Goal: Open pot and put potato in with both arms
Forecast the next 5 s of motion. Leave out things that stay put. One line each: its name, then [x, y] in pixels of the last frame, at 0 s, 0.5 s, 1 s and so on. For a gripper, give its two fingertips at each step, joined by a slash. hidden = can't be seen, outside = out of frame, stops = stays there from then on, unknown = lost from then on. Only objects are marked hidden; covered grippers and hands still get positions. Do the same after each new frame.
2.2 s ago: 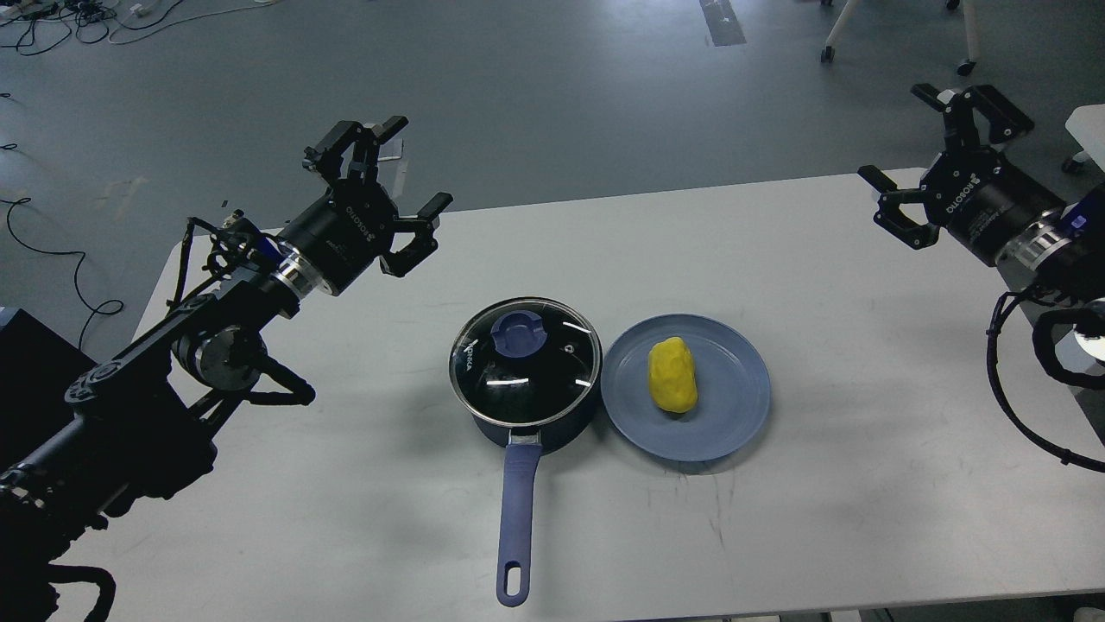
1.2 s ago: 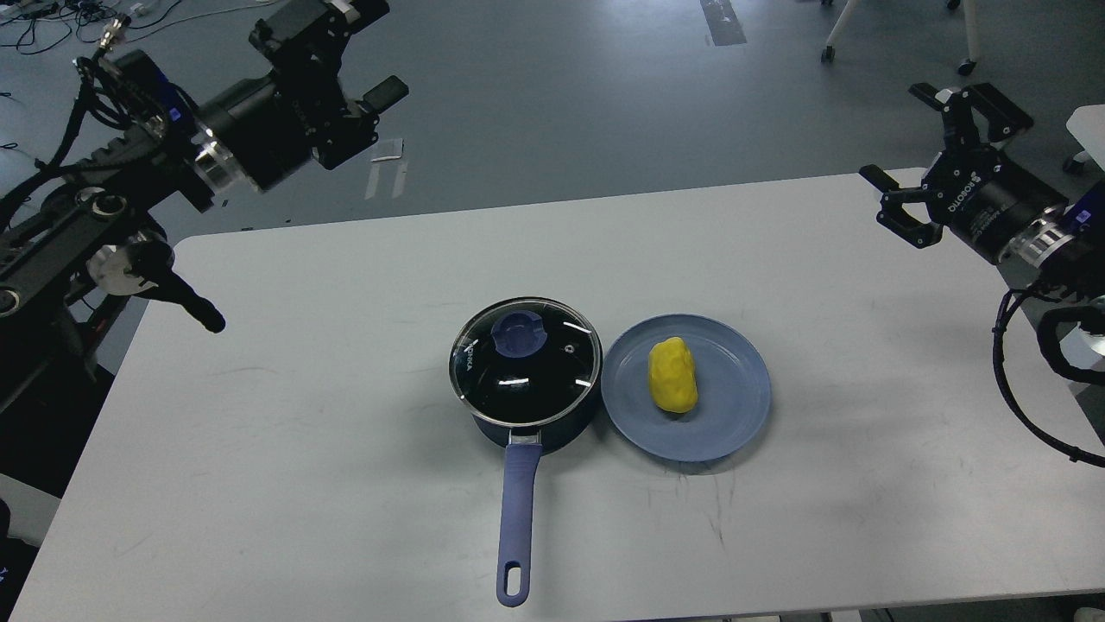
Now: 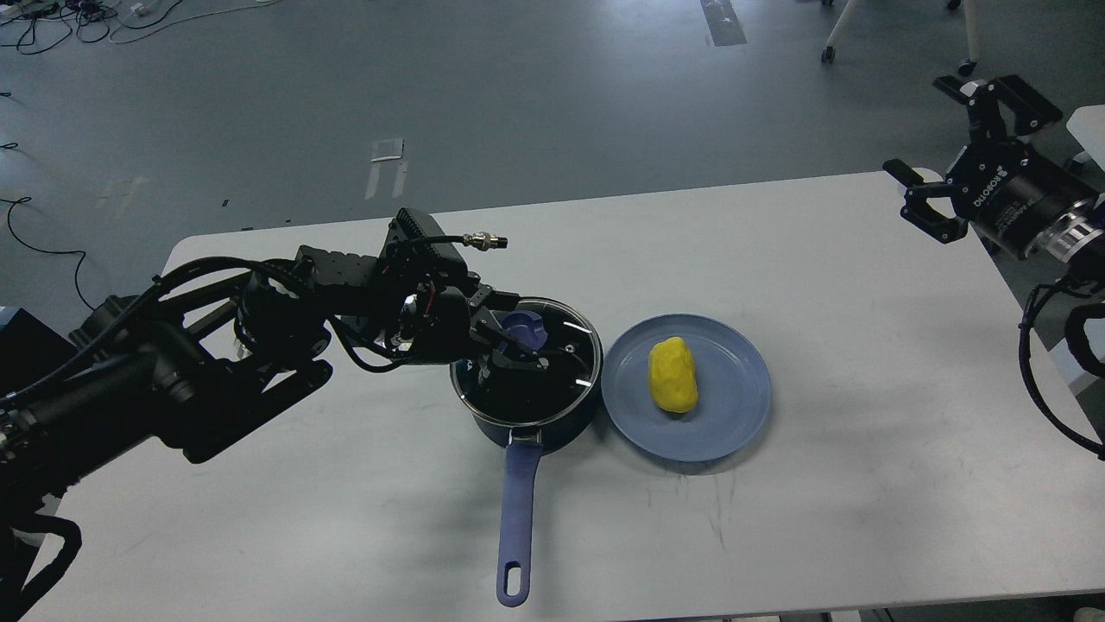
glass lid with blue knob: [525, 361] [525, 361] [525, 360] [524, 348] [425, 358] [317, 371] [298, 395] [294, 406] stops
robot's left gripper: [563, 358]/[523, 305] [547, 365]/[509, 317] [553, 358]/[521, 318] [550, 337]/[537, 321] [402, 291]/[387, 275] [335, 352]/[317, 340] [318, 377]/[297, 366] [316, 397]/[273, 375] [332, 351]/[281, 332] [398, 98]/[411, 161] [337, 143]/[375, 204]
robot's right gripper: [946, 78]/[894, 155] [948, 81]/[896, 158] [948, 84]/[897, 161] [948, 86]/[897, 162] [948, 86]/[897, 162] [946, 87]/[895, 163] [955, 88]/[904, 165] [954, 89]/[903, 165] [966, 83]/[914, 161] [974, 80]/[921, 159] [928, 103]/[901, 181]

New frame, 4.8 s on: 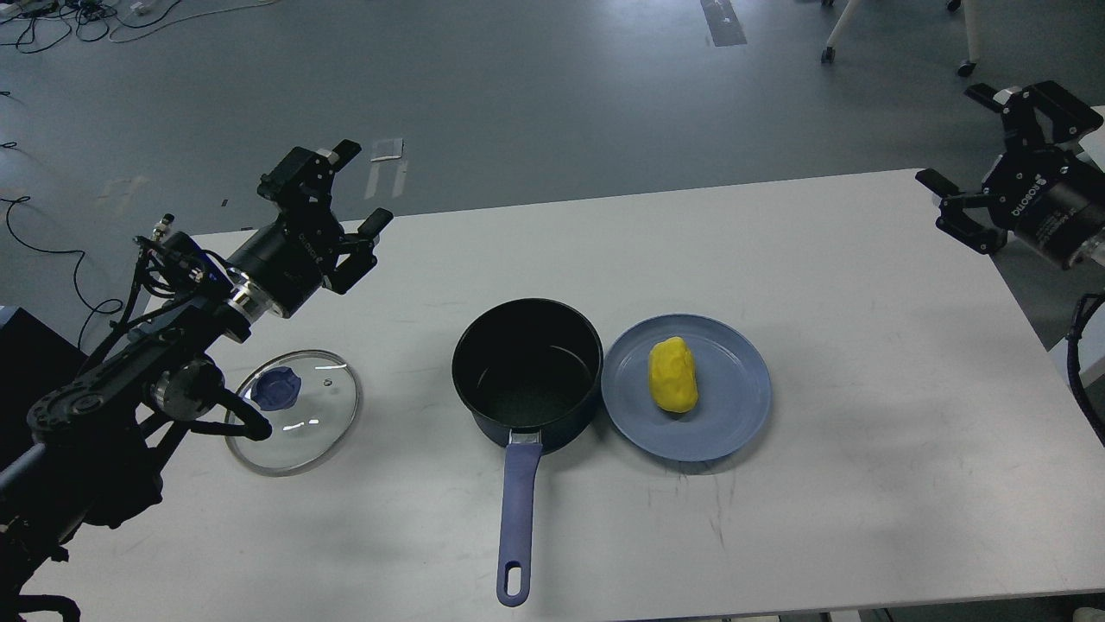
yellow potato: [673, 375] [673, 375] [673, 375] [673, 375] [673, 375] [673, 375] [673, 375] [673, 375] [672, 375] [673, 290] [593, 293]
robot's left gripper: [344, 142]/[380, 203] [340, 136]/[379, 197] [342, 127]/[381, 190] [338, 125]/[377, 188] [324, 124]/[364, 186] [325, 123]/[365, 185] [319, 118]/[361, 181] [313, 114]/[356, 177] [312, 114]/[356, 177] [309, 113]/[353, 176] [296, 106]/[342, 169]
robot's right gripper: [973, 90]/[924, 168] [838, 121]/[854, 168] [685, 293]/[732, 277] [661, 362]/[706, 328] [674, 370]/[719, 336] [662, 380]/[707, 347] [659, 381]/[705, 348] [645, 387]/[690, 357] [662, 385]/[669, 381] [675, 302]/[683, 298] [556, 306]/[566, 302]

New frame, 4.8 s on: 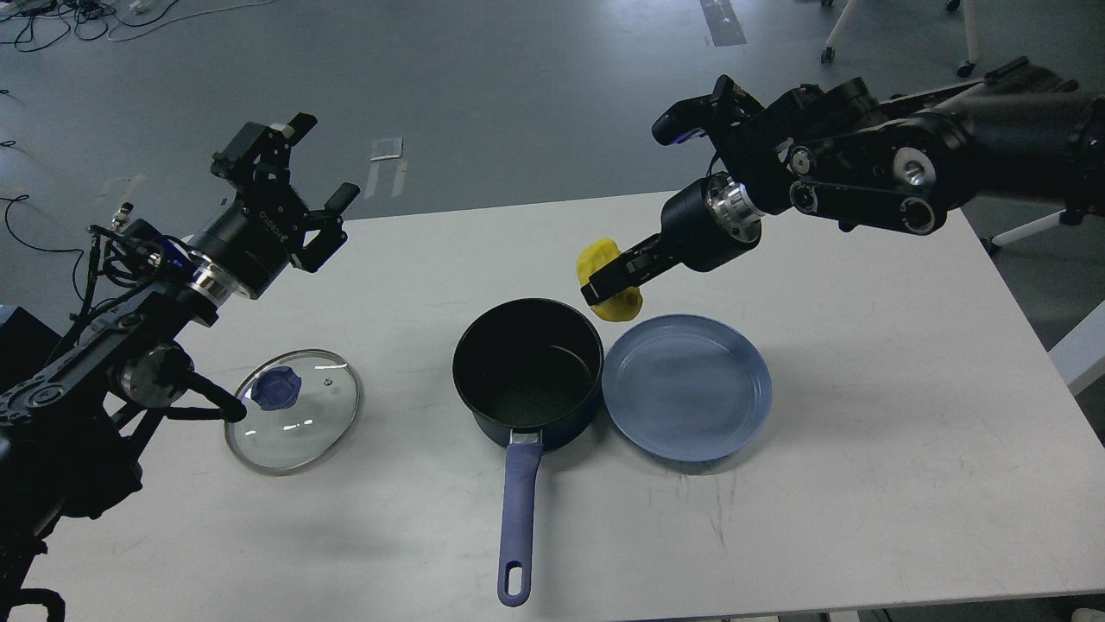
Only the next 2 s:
yellow potato: [610, 280] [556, 321] [556, 371] [532, 378] [508, 384]
robot's right gripper: [598, 289]/[606, 285] [540, 330]/[558, 322] [532, 336]/[584, 316] [544, 181]/[598, 189] [791, 34]/[790, 107]

